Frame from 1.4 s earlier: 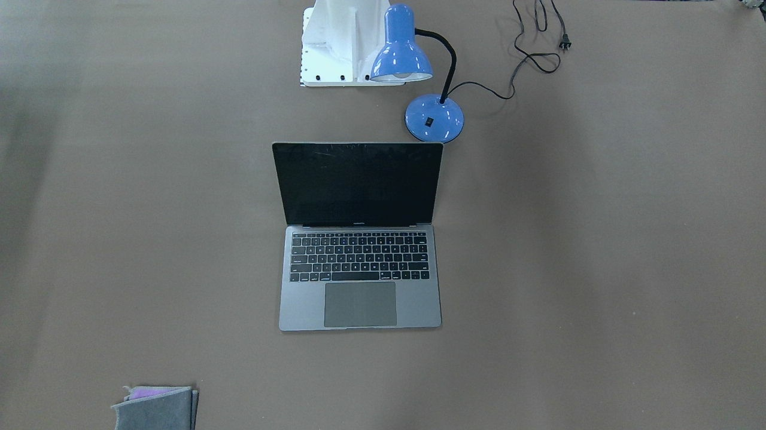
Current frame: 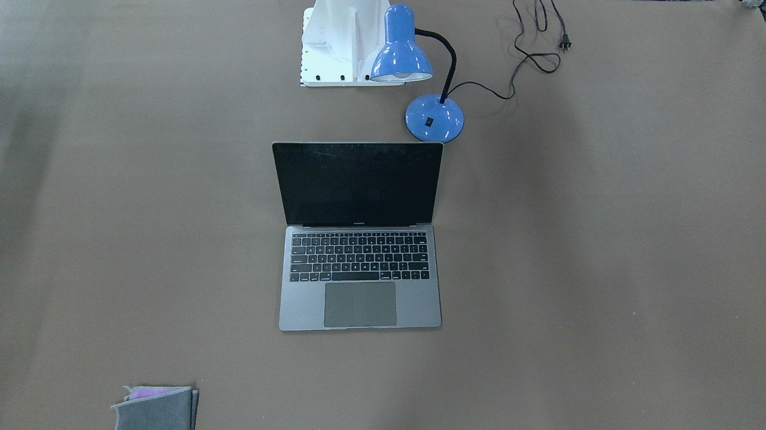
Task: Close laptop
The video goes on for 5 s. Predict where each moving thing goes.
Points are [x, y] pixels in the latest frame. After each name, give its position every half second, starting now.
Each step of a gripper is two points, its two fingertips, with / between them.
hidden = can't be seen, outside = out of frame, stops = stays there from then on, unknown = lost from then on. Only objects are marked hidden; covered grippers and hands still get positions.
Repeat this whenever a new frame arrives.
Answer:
robot's left gripper: outside outside outside [723, 115]/[680, 108] [588, 105]/[551, 99] [503, 112]/[485, 110] [455, 117]/[455, 117] [437, 126]/[437, 126] [427, 132]/[427, 132] [423, 137]/[423, 137] [423, 147]/[423, 147]
robot's right gripper: outside outside outside [4, 117]/outside [137, 93]/[100, 106] [217, 87]/[209, 90] [253, 85]/[253, 85] [280, 111]/[280, 111] [288, 127]/[288, 127] [294, 133]/[294, 133] [295, 149]/[295, 149]

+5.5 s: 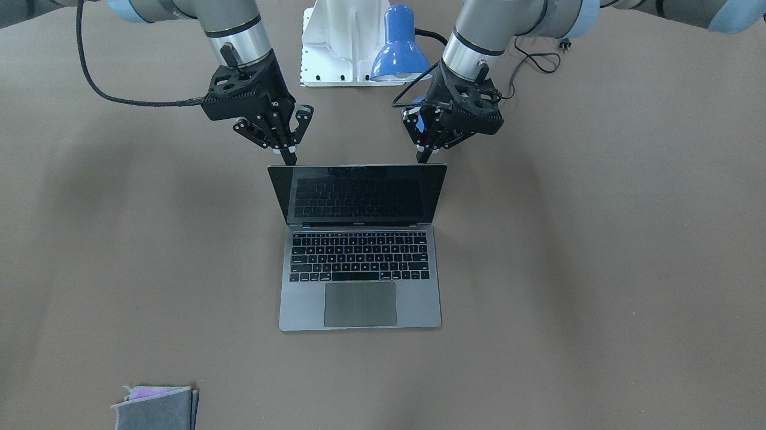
silver laptop: [359, 247] [359, 267] [360, 273] stops
robot's left gripper: [421, 163]/[421, 163] [425, 197]/[425, 197] [430, 252]/[430, 252] [434, 295]/[434, 295] [433, 308]/[433, 308] [434, 307]/[434, 307] [509, 270]/[509, 270] [664, 203]/[664, 203] outside/[753, 160] outside outside
robot's right gripper: [294, 164]/[294, 164] [298, 202]/[298, 202] [309, 265]/[309, 265] [316, 301]/[316, 301] [317, 310]/[317, 310] [314, 308]/[314, 308] [217, 283]/[217, 283] [27, 207]/[27, 207] outside outside outside

